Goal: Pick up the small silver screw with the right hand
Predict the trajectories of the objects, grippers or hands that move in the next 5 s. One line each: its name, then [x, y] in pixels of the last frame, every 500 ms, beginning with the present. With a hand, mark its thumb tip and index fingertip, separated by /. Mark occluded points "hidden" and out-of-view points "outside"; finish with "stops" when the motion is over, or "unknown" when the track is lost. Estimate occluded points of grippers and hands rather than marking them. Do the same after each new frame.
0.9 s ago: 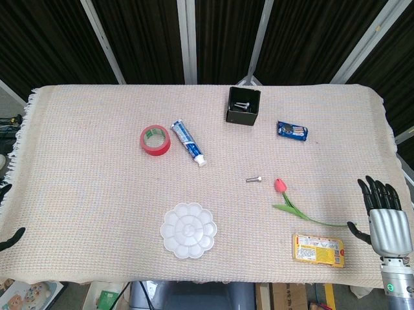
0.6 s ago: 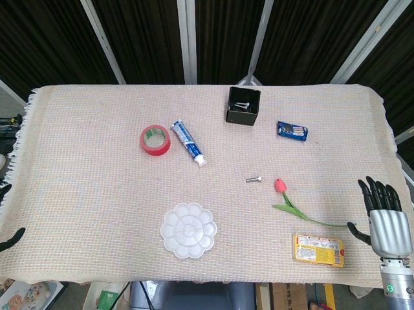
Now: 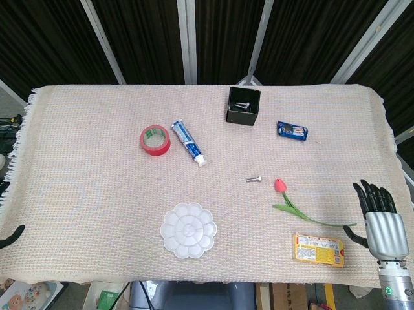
right robot hand: [345, 227]/[354, 184] [325, 214]/[324, 172] [295, 197]/[289, 164] [269, 185]/[265, 164] [259, 183]/[256, 168] [255, 185]/[253, 173] [252, 185]/[251, 177] [250, 184]/[249, 180] [248, 183]/[248, 180] [247, 182]/[247, 177] [250, 179]/[251, 174]

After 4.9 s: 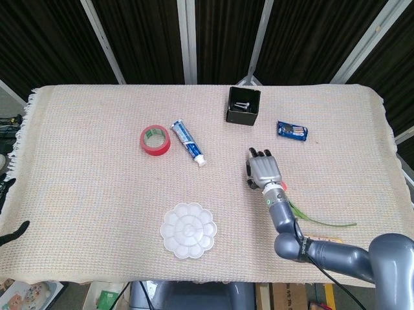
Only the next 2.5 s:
small silver screw: [254, 177] [259, 172] [260, 171] [260, 172] stops
right robot hand: [249, 180]/[249, 175] [255, 175]/[256, 170] [257, 174]/[259, 169] [257, 175]/[258, 171] [257, 174]/[257, 166] [261, 175]/[257, 152]

